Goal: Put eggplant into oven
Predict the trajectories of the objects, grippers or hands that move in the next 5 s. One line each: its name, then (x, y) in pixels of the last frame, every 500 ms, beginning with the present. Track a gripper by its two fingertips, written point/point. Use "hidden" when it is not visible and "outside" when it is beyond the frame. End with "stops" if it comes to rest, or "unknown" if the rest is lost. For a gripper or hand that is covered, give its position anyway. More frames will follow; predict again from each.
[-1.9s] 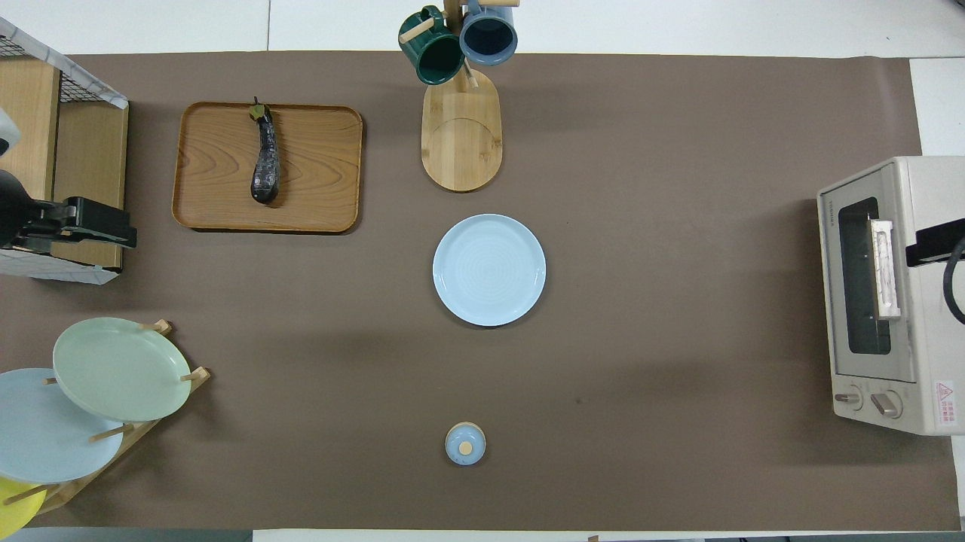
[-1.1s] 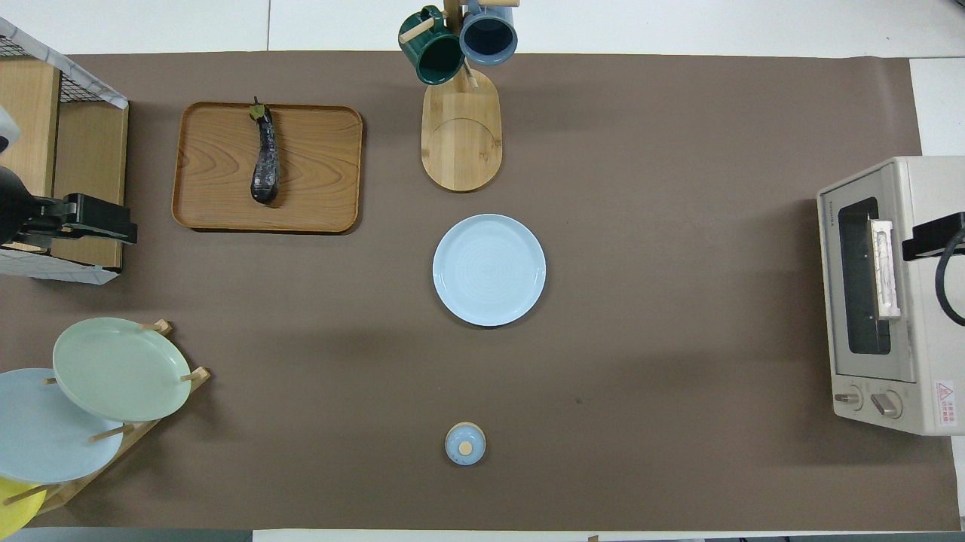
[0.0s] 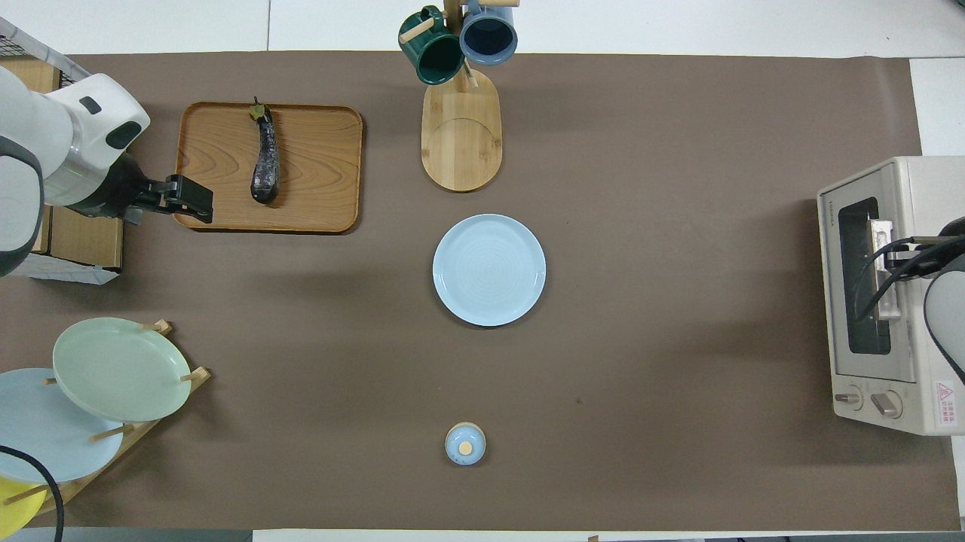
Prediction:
dark purple eggplant: (265, 155) (265, 155) (265, 155) (265, 155) (265, 155) (265, 155) (266, 155) (309, 176) (429, 235) (479, 253) (489, 253)
oven door with glass window: (867, 275) (867, 275) (852, 275) (809, 279) (799, 280) (789, 282) (781, 283) stops
robot's left gripper: (202, 212)/(135, 214) (251, 198)/(192, 195) (269, 187)/(216, 180) (279, 178)/(227, 169) (286, 175)/(235, 166) (286, 179)/(244, 172) (278, 176)/(256, 172) (302, 189)/(277, 190) (462, 257)/(435, 259) (502, 275)/(478, 277) (509, 275)/(474, 277)
robot's right gripper: (898, 273)/(897, 273) (887, 271)/(886, 271) (864, 269)/(863, 269) (771, 263)/(770, 263) (737, 266)/(736, 266) (721, 262)/(720, 262) (688, 230)/(687, 230) (719, 226)/(701, 226) (737, 227)/(701, 227) (735, 228)/(693, 229) (727, 225)/(686, 227)

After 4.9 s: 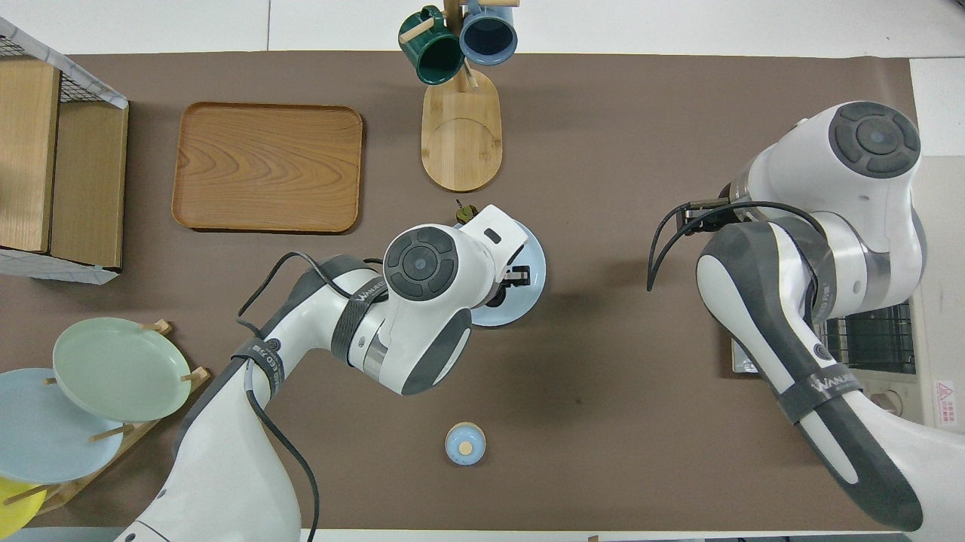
dark purple eggplant: (484, 254) (505, 249) hidden hidden (514, 247) (524, 248) (599, 235) hidden hidden hidden hidden
light blue plate: (488, 269) (488, 269) (488, 269) (488, 269) (488, 269) (499, 272) (577, 259) (730, 259) hidden hidden hidden
robot's left gripper: (505, 275)/(479, 277) (473, 249)/(417, 252) (304, 202)/(246, 202) (219, 196)/(158, 196) (154, 209)/(81, 208) (119, 235)/(38, 233) (121, 251)/(42, 251) (102, 244)/(19, 245) (96, 245)/(13, 246) (90, 244)/(6, 248) (80, 235)/outside
robot's right gripper: (728, 227)/(686, 229) (686, 225)/(644, 225) (579, 213)/(533, 212) (434, 243)/(393, 243) (442, 255)/(410, 256) (441, 274)/(434, 275) (505, 265)/(504, 265) (667, 231)/(666, 231) (751, 287)/(750, 287) (806, 288)/(805, 288) (820, 283)/(810, 283)

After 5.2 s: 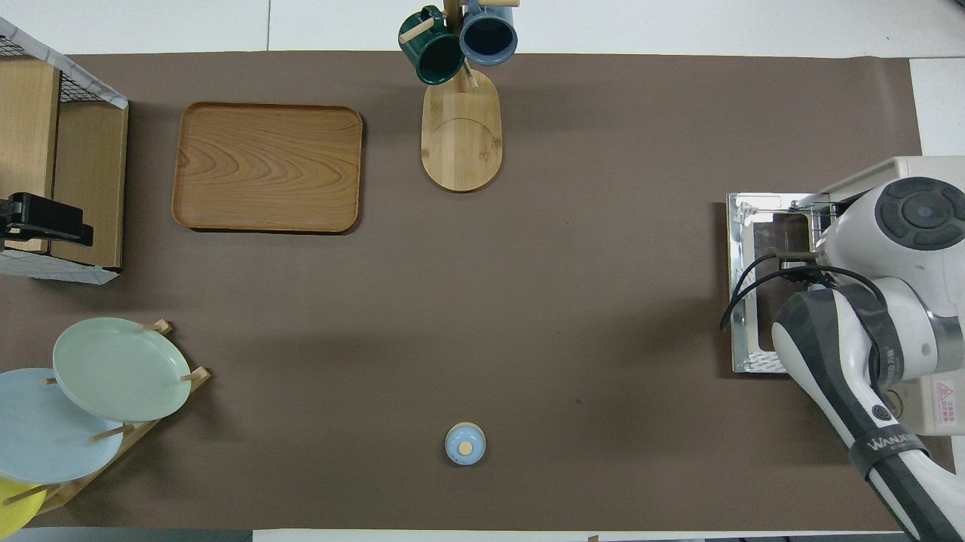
oven door with glass window: (781, 283) (781, 283) (781, 283) (781, 283) (806, 280) (851, 275) (867, 275) stops
robot's right gripper: (824, 280)/(806, 279) (769, 240)/(768, 240) (681, 262)/(681, 262) (711, 284)/(711, 284) (739, 282)/(738, 282) (855, 261)/(854, 261) (871, 262)/(869, 262) (901, 256)/(864, 256) (948, 265)/(869, 262) outside/(920, 257) outside/(912, 254)

